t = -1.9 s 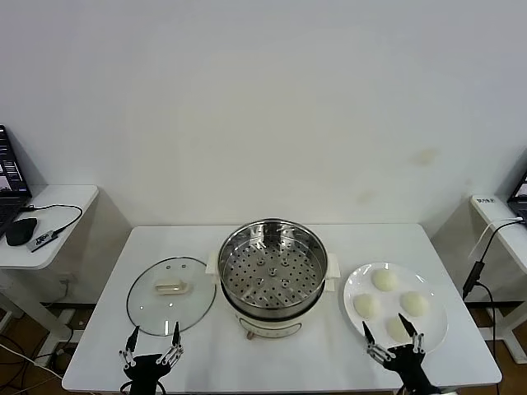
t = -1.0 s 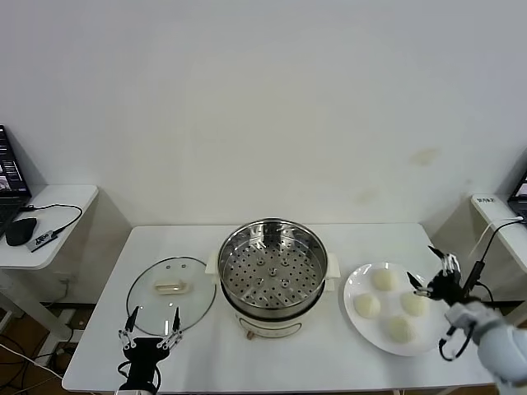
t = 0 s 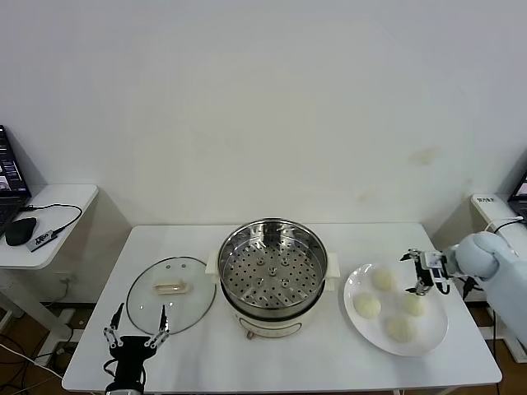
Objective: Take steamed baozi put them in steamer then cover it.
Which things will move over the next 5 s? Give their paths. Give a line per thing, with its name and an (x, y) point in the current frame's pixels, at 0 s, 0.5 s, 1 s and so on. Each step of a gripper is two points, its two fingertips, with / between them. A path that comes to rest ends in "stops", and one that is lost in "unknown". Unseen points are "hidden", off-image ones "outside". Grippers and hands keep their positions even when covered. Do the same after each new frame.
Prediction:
white baozi: (385, 279) (385, 279) (386, 279) (387, 279) (357, 255) (326, 230) (291, 217) (273, 243) (269, 247) stops
robot's left gripper: (125, 302)/(164, 304) (123, 301)/(163, 303) (123, 301)/(163, 303) (124, 301)/(164, 303) (125, 297)/(165, 300) (126, 293)/(165, 296) (118, 294)/(158, 296) (115, 296)/(155, 297) stops
robot's right gripper: (400, 262)/(404, 290) (387, 267)/(390, 294) (384, 267)/(386, 292) (388, 270)/(391, 289) (389, 244)/(391, 264) (342, 204)/(346, 225) (284, 213)/(294, 233) (265, 239)/(282, 252) (260, 243)/(279, 253) (262, 234)/(289, 250) (315, 212)/(332, 240)

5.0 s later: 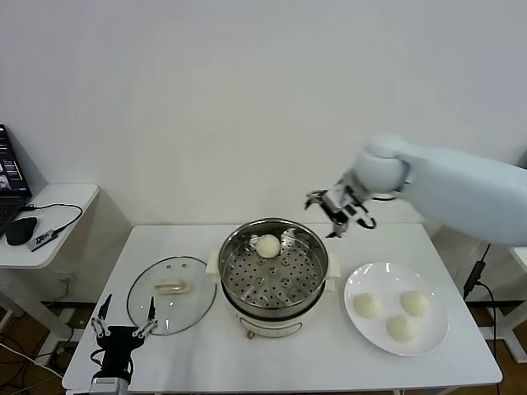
white baozi: (366, 305) (366, 305) (366, 305) (366, 305) (365, 304) (369, 296) (363, 269) (348, 230) (290, 232) (254, 255) (247, 266)
robot's left gripper: (114, 293)/(154, 295) (113, 289)/(153, 293) (107, 292)/(147, 296) (103, 295)/(143, 299) (104, 295)/(144, 299) (104, 295)/(144, 299) (108, 293)/(148, 297) (107, 292)/(147, 295) (99, 290)/(140, 293) stops
robot's right gripper: (315, 212)/(332, 240) (378, 250)/(389, 283) (387, 281)/(396, 313) (372, 290)/(380, 319) (362, 291)/(368, 319) (365, 292)/(370, 314) (369, 257)/(374, 280) (342, 218)/(347, 243) (281, 221)/(285, 246) (249, 250)/(254, 274) (245, 254)/(250, 280)

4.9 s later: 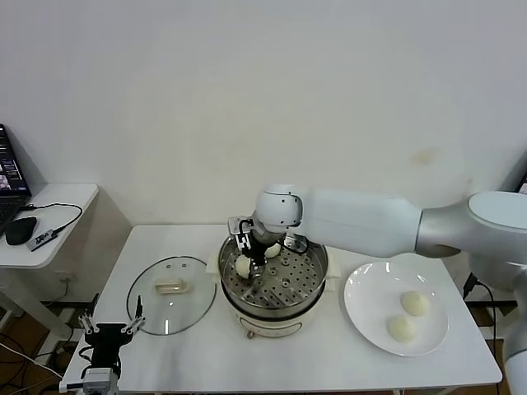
white baozi: (401, 328) (401, 328) (401, 328) (401, 328) (401, 328) (401, 328) (402, 328) (403, 324) (394, 287) (380, 230) (329, 248)
robot's left gripper: (101, 291)/(141, 294) (105, 290)/(145, 293) (112, 290)/(151, 293) (114, 292)/(153, 296) (113, 296)/(152, 300) (111, 299)/(150, 303) (112, 300)/(150, 303) (112, 299)/(150, 302) (114, 294)/(153, 298) (114, 292)/(153, 297) (108, 293)/(148, 297)
robot's right gripper: (245, 256)/(250, 280) (247, 242)/(255, 273) (300, 228)/(312, 259) (373, 254)/(387, 287) (408, 291)/(421, 325) (402, 308)/(414, 340) (399, 314)/(409, 343) (399, 318)/(407, 339) (399, 283)/(404, 304) (374, 219)/(378, 241) (316, 226)/(325, 247)

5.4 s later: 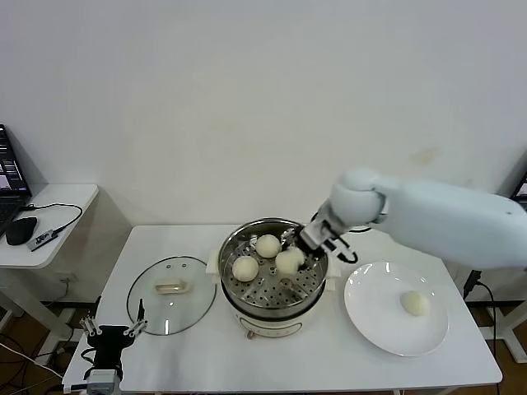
white baozi: (288, 263) (272, 282) (269, 289) stops
white baozi: (415, 303) (415, 303) (415, 303) (415, 303) (415, 303) (415, 303) (415, 303) (415, 303) (416, 303) (417, 301) (419, 292)
robot's left gripper: (103, 294)/(143, 297) (104, 295)/(143, 297) (105, 295)/(145, 297) (104, 293)/(144, 296) (109, 290)/(148, 294) (116, 289)/(155, 294) (115, 291)/(154, 295) (112, 292)/(151, 297) stops
robot's right gripper: (282, 256)/(297, 273) (261, 278)/(280, 290) (260, 287)/(280, 297) (259, 271)/(289, 287) (295, 236)/(319, 262) (366, 238)/(381, 269) (410, 264)/(423, 294) (420, 281)/(430, 310) (418, 288)/(426, 316) (414, 293)/(420, 315) (417, 284)/(422, 303)

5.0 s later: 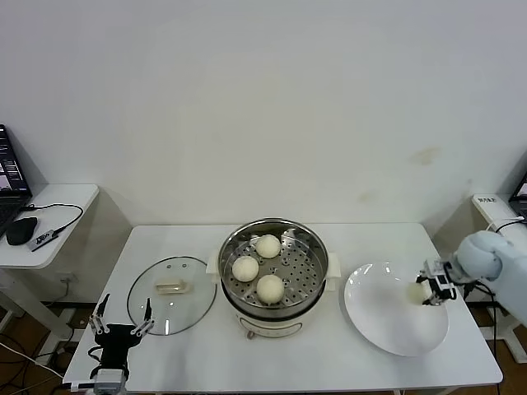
white baozi: (419, 292) (394, 239) (331, 227) (296, 245) (292, 255) (292, 259) stops
robot's left gripper: (111, 292)/(151, 296) (116, 288)/(155, 293) (113, 289)/(152, 293) (109, 290)/(149, 294) (109, 290)/(149, 293) (110, 289)/(149, 293) (113, 289)/(152, 292) (118, 291)/(156, 296) (119, 287)/(156, 294) (129, 283)/(153, 301) (155, 268)/(164, 289)
robot's right gripper: (417, 284)/(422, 303) (391, 230)/(395, 251) (329, 214)/(332, 236) (296, 237)/(298, 258) (296, 251)/(297, 271) (295, 242)/(296, 271) (298, 220)/(295, 252) (324, 194)/(306, 222) (382, 215)/(351, 228) (440, 278)/(405, 281) (451, 301)/(416, 300)

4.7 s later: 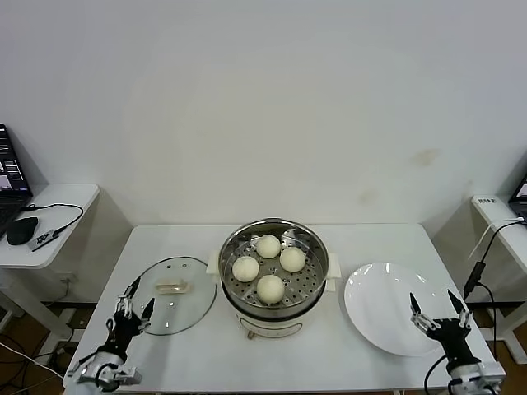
glass lid with cream handle: (171, 295) (171, 295) (172, 295) (169, 293) (163, 290) (150, 284) (140, 265) (184, 255) (233, 256) (262, 258) (273, 262)
robot's left gripper: (141, 278)/(156, 298) (162, 264)/(169, 284) (168, 258)/(173, 278) (171, 261)/(174, 274) (171, 266)/(172, 268) (152, 256)/(153, 258) (119, 232)/(120, 235) (183, 219)/(184, 222) (233, 219)/(234, 221) (267, 222)/(267, 224) (275, 227)/(275, 229)
robot's right gripper: (446, 289)/(411, 290) (454, 307)/(418, 306) (452, 315)/(416, 312) (446, 316)/(411, 314) (444, 317)/(409, 315) (439, 315)/(404, 314) (430, 313)/(394, 314) (420, 309)/(385, 311) (418, 312)/(382, 316) (414, 314)/(379, 319) (411, 315)/(377, 321)

